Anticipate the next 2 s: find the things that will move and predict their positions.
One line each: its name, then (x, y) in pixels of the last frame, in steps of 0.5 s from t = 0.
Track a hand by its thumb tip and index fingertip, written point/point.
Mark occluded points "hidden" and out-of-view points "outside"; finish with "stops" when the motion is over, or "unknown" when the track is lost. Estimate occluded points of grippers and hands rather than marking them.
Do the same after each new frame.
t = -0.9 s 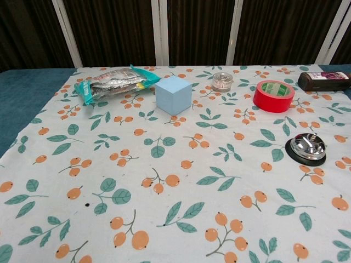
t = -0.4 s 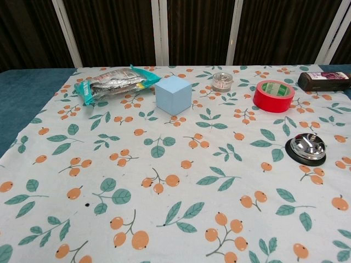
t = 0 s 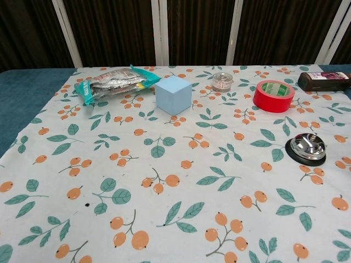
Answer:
robot hand: outside (311, 96)/(350, 122) (287, 110)/(319, 131) (274, 120)/(303, 137) (278, 82)/(309, 104)

